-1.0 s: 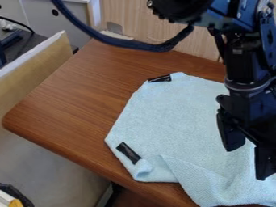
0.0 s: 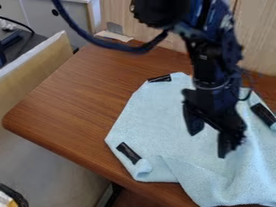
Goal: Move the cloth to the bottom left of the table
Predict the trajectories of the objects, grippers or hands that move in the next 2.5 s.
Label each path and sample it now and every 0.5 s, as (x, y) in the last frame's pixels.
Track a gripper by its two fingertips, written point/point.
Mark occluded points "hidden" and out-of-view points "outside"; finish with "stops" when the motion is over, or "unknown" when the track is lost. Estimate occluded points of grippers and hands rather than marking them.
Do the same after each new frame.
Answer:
light blue cloth with black tape: (208, 145) (208, 145) (208, 145) (189, 132) (159, 118) (140, 112)
black robot gripper: (194, 134)/(222, 156) (184, 141)/(210, 160) (182, 144)/(207, 161) (157, 128)/(182, 140) (128, 113)/(152, 121) (110, 108)/(134, 114)

